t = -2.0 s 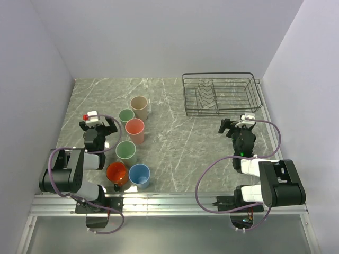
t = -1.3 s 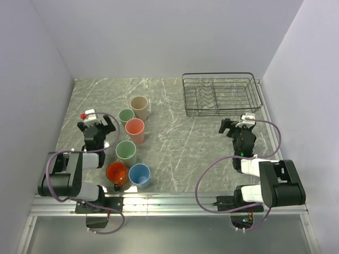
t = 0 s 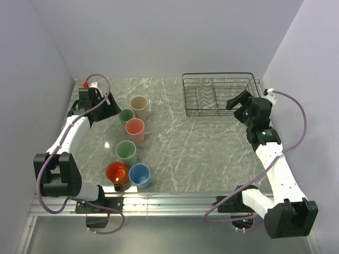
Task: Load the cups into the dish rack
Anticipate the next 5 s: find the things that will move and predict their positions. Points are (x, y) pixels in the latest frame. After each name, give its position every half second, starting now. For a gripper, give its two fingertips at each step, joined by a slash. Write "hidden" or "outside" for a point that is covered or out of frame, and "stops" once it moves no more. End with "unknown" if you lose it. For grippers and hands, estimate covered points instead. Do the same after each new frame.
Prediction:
small green cup: (127, 117) (127, 117) (120, 119) (110, 107) (131, 81) (152, 78) (166, 81) (176, 77) (229, 59) (239, 81) (239, 90)
robot's left gripper: (107, 116)/(120, 111) (113, 123)/(125, 118) (117, 123)/(117, 123) (96, 109)/(96, 109) (118, 83)/(118, 83) (158, 82)/(158, 82) (161, 85)/(161, 85) (157, 89)/(160, 85) (118, 106)/(131, 97) (116, 120)/(129, 113) (113, 127)/(126, 120)
robot's right gripper: (229, 101)/(241, 112) (225, 107)/(238, 117) (223, 110)/(237, 119) (198, 87)/(213, 94) (177, 86)/(182, 96) (171, 77)/(168, 89) (171, 76)/(168, 87) (177, 73)/(176, 84) (230, 54)/(236, 65) (237, 80)/(246, 88) (239, 86)/(248, 93)

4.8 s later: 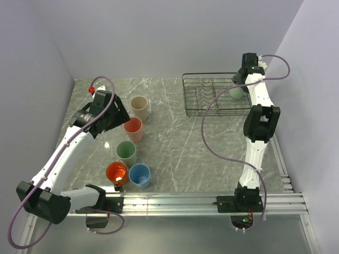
large green cup: (127, 153) (127, 153) (127, 153) (127, 153) (127, 153) (128, 147) (146, 117) (161, 94) (166, 86) (174, 79) (212, 67)
robot's left gripper: (115, 124)/(128, 117) (112, 130)/(124, 122) (113, 131)/(126, 123) (111, 134)/(124, 127) (113, 151)/(122, 147) (119, 147)/(120, 147) (131, 112)/(131, 112) (154, 88)/(154, 88) (154, 86)/(154, 86) (153, 88)/(154, 85) (127, 112)/(135, 104)
robot's right gripper: (237, 84)/(246, 91) (241, 83)/(250, 90) (239, 80)/(251, 90) (244, 64)/(256, 76) (235, 80)/(249, 93) (237, 90)/(252, 103) (206, 87)/(216, 97) (179, 76)/(181, 86) (174, 77)/(174, 87) (174, 75)/(174, 84) (223, 58)/(228, 68)

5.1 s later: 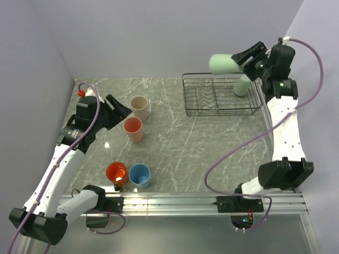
large green cup: (226, 64) (249, 97) (249, 97) (248, 100) (247, 102) (248, 102) (248, 102) hidden hidden (248, 102) (248, 102)
pink cup: (133, 130) (133, 130) (133, 130) (133, 130) (133, 130) (133, 130) (133, 130) (137, 129) (146, 111) (158, 100) (158, 98)
robot's left gripper: (121, 118)/(131, 110) (115, 126)/(126, 119) (114, 128)/(125, 121) (115, 127)/(125, 120) (115, 127)/(125, 120) (114, 128)/(125, 122) (118, 132)/(128, 127) (127, 129)/(127, 129) (134, 115)/(134, 115) (146, 102)/(146, 102) (146, 100)/(146, 100)
robot's right gripper: (233, 57)/(241, 67) (251, 87)/(261, 95) (252, 89)/(262, 96) (248, 87)/(258, 94) (246, 91)/(259, 97) (252, 86)/(268, 93) (237, 81)/(255, 90) (229, 104)/(249, 112) (200, 96)/(214, 102) (174, 91)/(178, 101) (169, 87)/(171, 99)

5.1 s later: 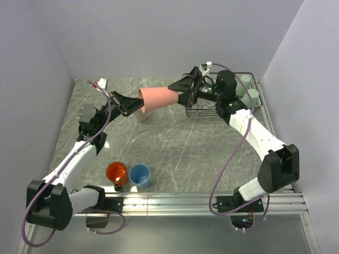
pink cup: (158, 98) (157, 95) (178, 75) (204, 54) (219, 62) (225, 79) (226, 87) (224, 86) stops
robot's left gripper: (146, 100)/(146, 100) (145, 98)/(145, 98) (144, 96)/(144, 96) (137, 117)/(143, 109) (129, 127)/(138, 119) (124, 132)/(133, 123) (124, 134)/(132, 125) (124, 137)/(132, 128) (124, 137)/(133, 128) (124, 127)/(133, 120) (125, 106)/(135, 101)
robot's right gripper: (168, 87)/(171, 99) (165, 85)/(166, 97) (163, 84)/(163, 94) (199, 48)/(205, 57) (228, 68)/(240, 74) (227, 78)/(238, 83) (224, 81)/(235, 86) (221, 79)/(232, 84) (218, 81)/(231, 88) (231, 58)/(248, 69) (220, 101)/(239, 110)

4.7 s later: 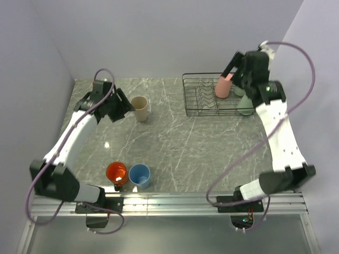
beige cup: (140, 108) (142, 103) (144, 99) (159, 86) (166, 88) (171, 88) (169, 87) (168, 86) (167, 85) (187, 78) (220, 75)
robot's left gripper: (124, 116)/(134, 109) (127, 109)/(133, 106) (135, 102)/(135, 102) (151, 90)/(151, 90) (154, 89)/(154, 89) (162, 91)/(162, 91) (158, 89)/(158, 89) (158, 89)/(158, 89) (158, 89)/(158, 89) (151, 104)/(157, 98) (134, 121)/(143, 115)
robot's right gripper: (225, 72)/(243, 82) (224, 109)/(243, 117) (216, 97)/(235, 103) (184, 85)/(192, 94) (177, 80)/(180, 90) (175, 80)/(176, 88) (175, 79)/(176, 89) (176, 79)/(176, 89) (176, 77)/(176, 86) (194, 72)/(195, 81) (231, 56)/(242, 66)

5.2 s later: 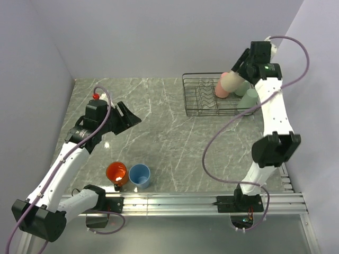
beige cup: (233, 80) (234, 94) (235, 93) (234, 94) (232, 95) (232, 95) (233, 95) hidden (233, 95) stops
robot's left gripper: (131, 125)/(140, 120) (125, 133)/(135, 127) (122, 139)/(131, 132) (122, 142)/(131, 135) (122, 142)/(131, 135) (122, 142)/(131, 136) (118, 155)/(128, 149) (116, 162)/(125, 157) (118, 157)/(127, 152) (128, 155)/(135, 153) (127, 166)/(134, 165)
robot's right gripper: (236, 70)/(248, 78) (233, 84)/(245, 89) (233, 83)/(245, 89) (232, 84)/(244, 88) (231, 86)/(245, 91) (232, 84)/(247, 90) (239, 63)/(256, 74) (209, 99)/(228, 105) (219, 98)/(239, 105) (218, 106)/(238, 112) (216, 110)/(236, 115)

